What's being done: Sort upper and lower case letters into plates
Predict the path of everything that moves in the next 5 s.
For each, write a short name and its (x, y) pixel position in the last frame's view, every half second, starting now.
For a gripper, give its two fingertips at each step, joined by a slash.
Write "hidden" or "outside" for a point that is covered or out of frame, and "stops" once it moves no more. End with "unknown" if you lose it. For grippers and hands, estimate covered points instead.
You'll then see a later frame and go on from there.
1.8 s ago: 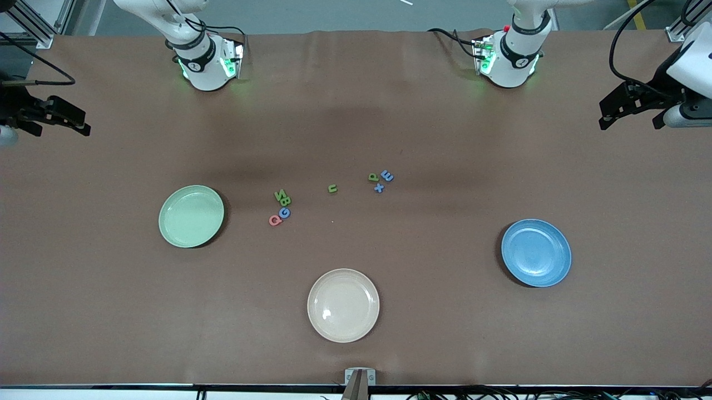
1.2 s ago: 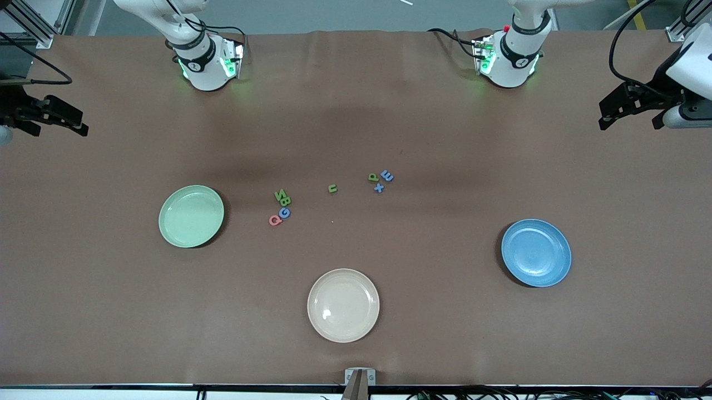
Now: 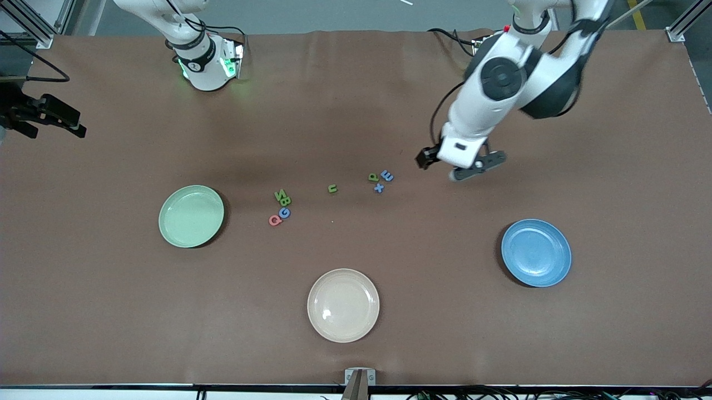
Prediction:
blue letter m: (387, 176) hidden hidden hidden hidden hidden hidden hidden hidden hidden (532, 248)
robot's left gripper: (425, 167)/(454, 155) (386, 170)/(406, 156) (381, 177)/(397, 164) (380, 180)/(393, 168) (382, 181)/(394, 170) (388, 187)/(393, 182) (458, 219)/(464, 213) (527, 237)/(533, 231) (533, 248)/(544, 238) (474, 235)/(499, 218) (404, 209)/(425, 195)
robot's right gripper: (40, 135)/(84, 134) (58, 168)/(100, 167) (127, 220)/(161, 225) (204, 228)/(231, 243) (252, 225)/(274, 242) (259, 219)/(277, 232) (267, 214)/(283, 227) (269, 217)/(280, 226) (255, 221)/(263, 227) (191, 216)/(201, 219) (191, 207)/(200, 210)

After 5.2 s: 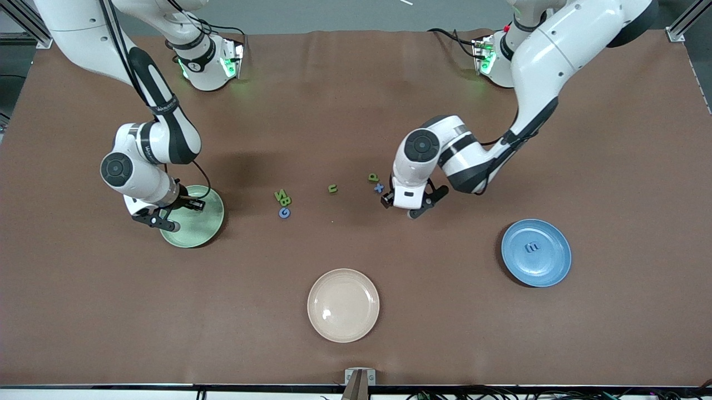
blue letter G: (284, 212) (284, 212) (284, 212) (284, 212) (284, 212) (279, 213) (240, 216) (201, 215) (207, 218) hidden hidden
blue letter x: (379, 188) hidden hidden hidden hidden hidden (514, 254) stops
robot's left gripper: (390, 203)/(408, 189) (374, 197)/(387, 182) (372, 196)/(380, 185) (396, 213)/(400, 207) (478, 246)/(483, 239) (521, 252)/(528, 243) (490, 247)/(509, 224) (425, 212)/(446, 191) (383, 194)/(396, 172) (370, 185)/(378, 165) (371, 186)/(378, 168)
robot's right gripper: (192, 206)/(202, 209) (190, 206)/(206, 210) (219, 207)/(245, 217) (254, 209)/(278, 219) (272, 207)/(294, 215) (278, 209)/(289, 213) (234, 212)/(244, 215) (197, 212)/(207, 213) (202, 215)/(212, 216) (199, 215)/(215, 217) (220, 211)/(249, 210)

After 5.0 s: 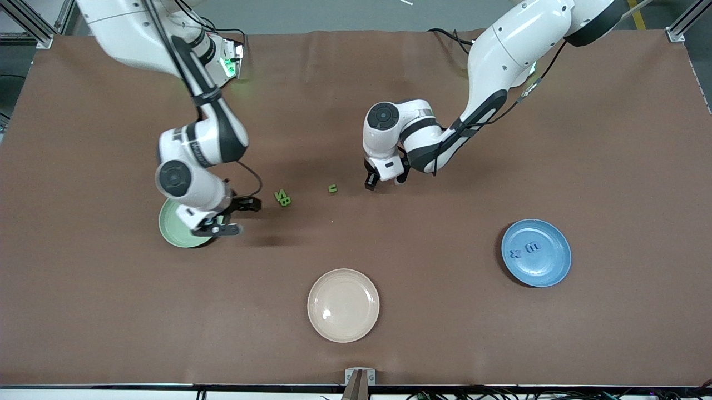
robot's left gripper: (371, 186)/(378, 169) (372, 182)/(374, 176) (384, 205)/(387, 198) (418, 228)/(421, 220) (445, 236)/(449, 228) (485, 247)/(490, 240) (515, 250)/(521, 243) (529, 255)/(544, 238) (436, 230)/(460, 212) (361, 195)/(386, 184) (330, 191)/(352, 184)
robot's right gripper: (227, 210)/(256, 209) (261, 204)/(287, 195) (262, 203)/(285, 194) (264, 203)/(287, 193) (265, 201)/(288, 192) (274, 198)/(294, 189) (278, 198)/(291, 192) (274, 199)/(283, 195) (213, 210)/(221, 204) (172, 213)/(180, 207) (178, 213)/(186, 207)

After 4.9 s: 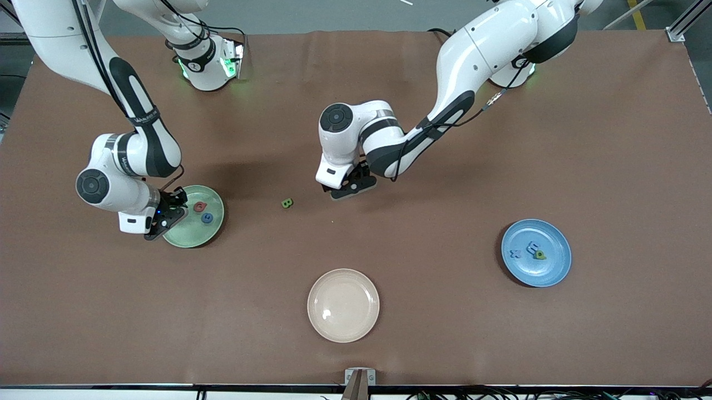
green letter B: (287, 203) (287, 203) (287, 203) (287, 203) (287, 203) (287, 203) (287, 203) (286, 203) hidden (185, 223) (188, 224)
robot's left gripper: (335, 191)/(357, 183) (326, 194)/(345, 188) (325, 192)/(341, 187) (327, 189)/(337, 186) (335, 201)/(342, 198) (397, 242)/(404, 237) (476, 253)/(484, 248) (528, 253)/(536, 248) (534, 255)/(551, 245) (549, 263)/(582, 254) (578, 261)/(618, 256)
robot's right gripper: (177, 213)/(185, 207) (173, 215)/(190, 202) (189, 210)/(217, 202) (224, 213)/(252, 217) (263, 208)/(289, 218) (276, 197)/(298, 206) (283, 199)/(293, 204) (283, 199)/(290, 202) (231, 211)/(238, 213) (184, 220)/(192, 220) (183, 221)/(191, 222)

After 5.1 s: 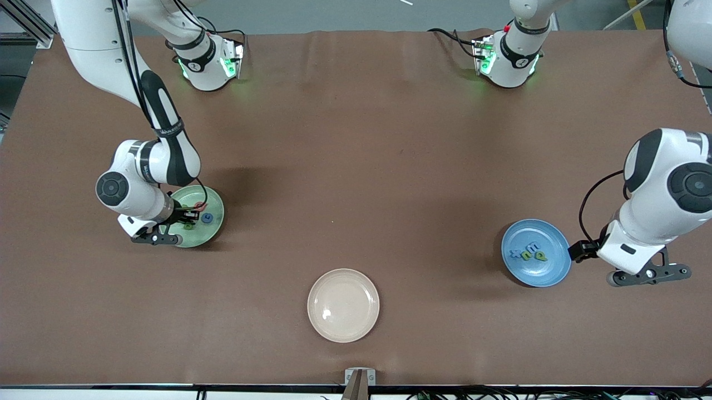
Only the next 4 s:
robot's left gripper: (578, 259)/(618, 254) (571, 222)/(614, 214) (588, 169)/(633, 162) (594, 143)/(640, 138) (592, 137)/(638, 133) (583, 131)/(629, 128) stops
robot's right gripper: (186, 221)/(194, 222) (180, 221)/(200, 221) (127, 213)/(160, 214) (63, 203)/(102, 205) (49, 204)/(91, 207) (46, 191)/(88, 193) (38, 181)/(79, 181) (37, 161)/(78, 161) (40, 152)/(82, 151)

